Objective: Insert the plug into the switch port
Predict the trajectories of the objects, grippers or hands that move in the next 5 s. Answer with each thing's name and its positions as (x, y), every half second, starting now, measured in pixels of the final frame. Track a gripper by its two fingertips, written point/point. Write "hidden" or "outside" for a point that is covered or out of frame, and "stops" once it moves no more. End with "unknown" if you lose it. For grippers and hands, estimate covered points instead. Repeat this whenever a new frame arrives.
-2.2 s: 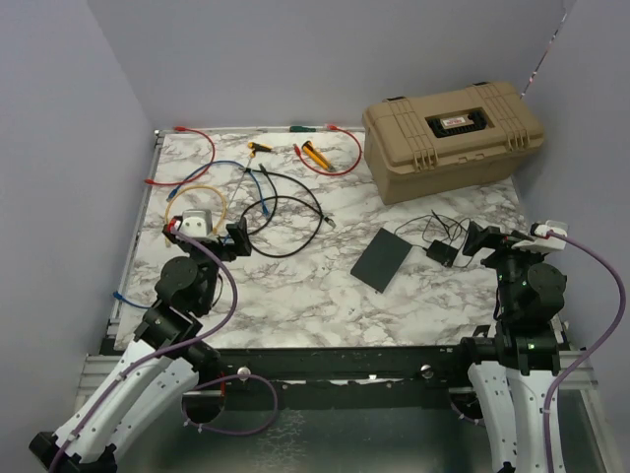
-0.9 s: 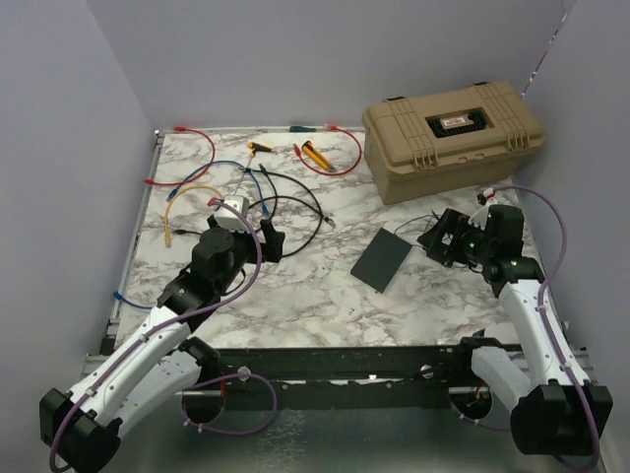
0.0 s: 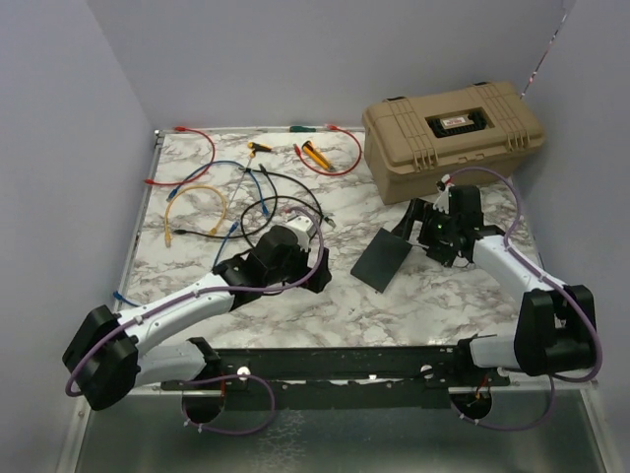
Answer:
flat black network switch: (381, 259) (381, 259) (381, 259) (378, 265) (375, 269) (374, 269) (368, 266) (362, 264) stops
left gripper: (326, 249)/(324, 289) (344, 259)/(343, 298) (357, 259)/(354, 297) (357, 252)/(354, 290) (355, 249)/(355, 287) (352, 253)/(359, 290) (348, 234)/(359, 268) (344, 216)/(358, 246) (335, 231)/(346, 266) (338, 247)/(348, 283) (341, 243)/(352, 279)
right gripper: (395, 234)/(423, 243) (389, 231)/(416, 240) (386, 234)/(412, 243) (383, 243)/(407, 252) (381, 250)/(405, 258) (381, 249)/(403, 260) (386, 243)/(392, 268) (391, 237)/(382, 276) (380, 241)/(392, 261) (368, 243)/(393, 248) (368, 237)/(380, 254)

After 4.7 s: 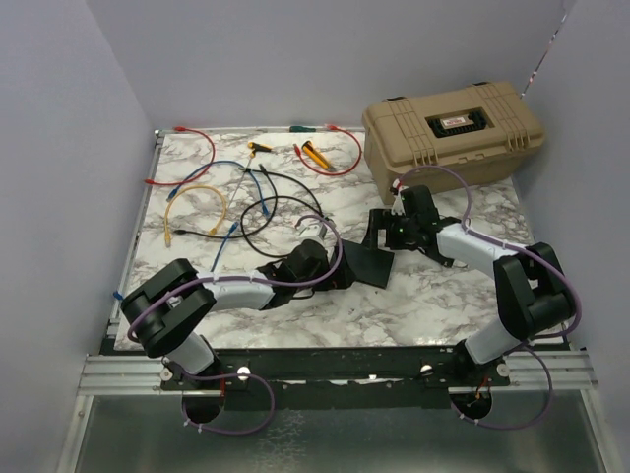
flat black network switch: (362, 262) (362, 262) (357, 263) (349, 263) (341, 264) stops
left gripper: (339, 248)/(350, 284) (343, 239)/(353, 275) (343, 232)/(353, 267) (341, 227)/(350, 260) (338, 221)/(347, 252) (323, 210)/(333, 244) (308, 207)/(313, 243) (294, 206)/(293, 244) stops
right gripper: (364, 244)/(390, 248) (371, 232)/(374, 258) (370, 231)/(363, 267) (363, 238)/(357, 276) (356, 246)/(351, 285) (363, 237)/(355, 276) (381, 235)/(385, 261) (402, 235)/(420, 246) (417, 233)/(437, 244) (423, 240)/(443, 254) (419, 239)/(439, 256)

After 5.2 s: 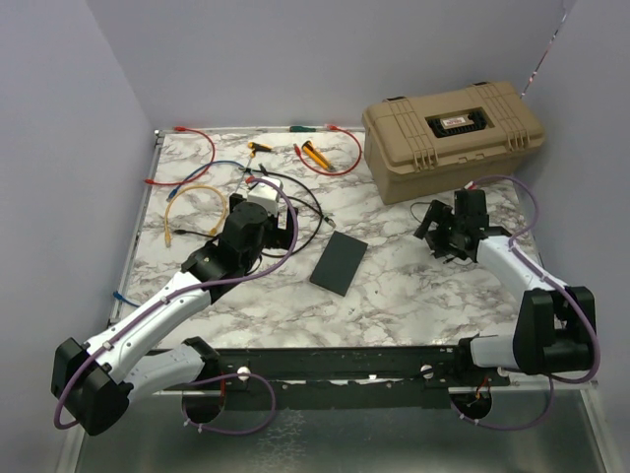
small black barrel plug: hidden hidden hidden hidden hidden hidden hidden hidden hidden (457, 216) (434, 242)
right gripper: (416, 235)/(436, 252) (424, 245)/(444, 261) (431, 253)/(451, 269) (434, 256)/(456, 273) (437, 256)/(459, 270) (442, 256)/(464, 272) (443, 254)/(466, 271) (452, 236)/(468, 248) (461, 218)/(469, 226) (459, 216)/(463, 221) (433, 242)/(436, 247)

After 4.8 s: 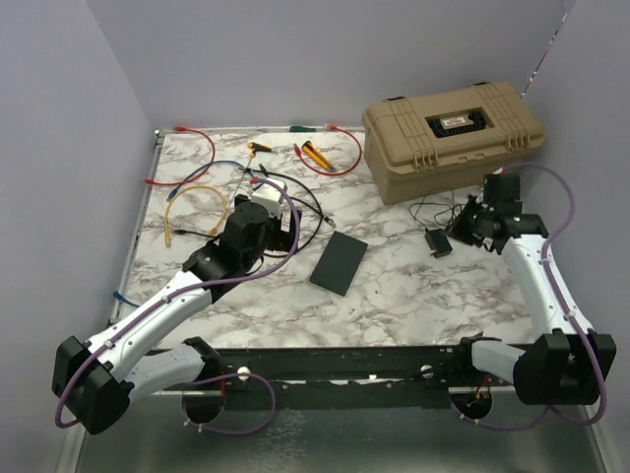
small black barrel plug: (448, 230) (413, 261) (403, 253) (400, 255) (397, 256) (396, 256) (395, 257) (394, 257) (394, 257) hidden hidden
left gripper: (298, 211)/(294, 248) (307, 218)/(301, 258) (338, 226)/(338, 265) (364, 237)/(363, 262) (391, 248)/(389, 260) (398, 252)/(396, 259) (399, 253)/(396, 258) (398, 253)/(395, 257) (392, 246)/(389, 253) (380, 238)/(376, 248) (369, 249)/(367, 261)
right gripper: (447, 230)/(451, 235) (412, 261)/(414, 265) (402, 254)/(405, 258) (400, 256)/(403, 260) (398, 258)/(401, 263) (397, 259)/(400, 263) (396, 259)/(399, 263) (393, 260)/(396, 263) (393, 254)/(403, 265) (394, 242)/(416, 266) (390, 243)/(409, 262)

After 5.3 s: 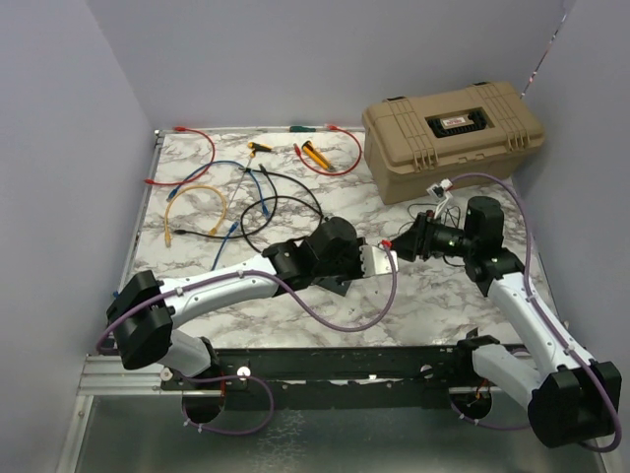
small black barrel plug: hidden hidden hidden hidden hidden (371, 271) (373, 263) stops
left gripper: (363, 256)/(361, 269) (363, 259)/(361, 273) (363, 259)/(361, 273) (356, 253)/(357, 278) (354, 237)/(351, 266) (354, 219)/(345, 248) (353, 214)/(345, 245) (352, 218)/(345, 249) stops
right gripper: (388, 243)/(406, 260) (380, 254)/(400, 267) (382, 256)/(393, 268) (386, 259)/(390, 271) (382, 266)/(384, 274) (375, 273)/(377, 277) (375, 267)/(377, 272) stops

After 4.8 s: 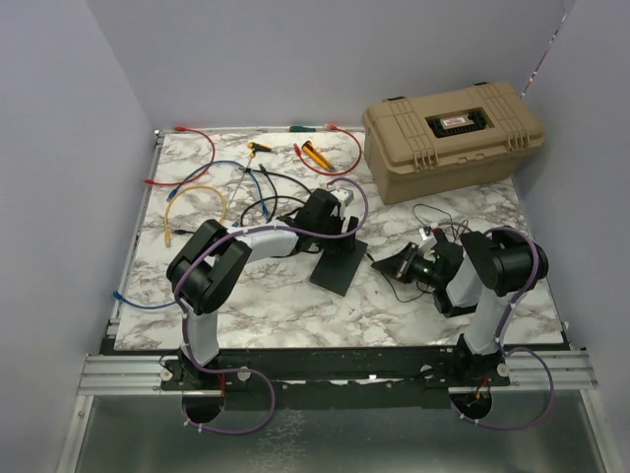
black power adapter with thin cord: (441, 244) (441, 244) (441, 244) (440, 243) (440, 242) (437, 239) (434, 236) (432, 234) (430, 232) (427, 230) (425, 229)
left gripper: (354, 218)/(348, 251) (354, 218)/(348, 251) (348, 218)/(341, 252) (339, 218)/(330, 253) (329, 219)/(320, 254) (334, 218)/(325, 252) (339, 218)/(331, 249) (338, 217)/(333, 248) (338, 216)/(334, 247) stops
right gripper: (372, 263)/(374, 267) (376, 265)/(378, 269) (376, 264)/(377, 270) (375, 263)/(375, 271) (373, 262)/(372, 272) (373, 261)/(373, 270) (371, 258)/(374, 268) (369, 256)/(372, 266) (367, 253)/(370, 264) (364, 250)/(369, 263) (362, 248)/(367, 261)

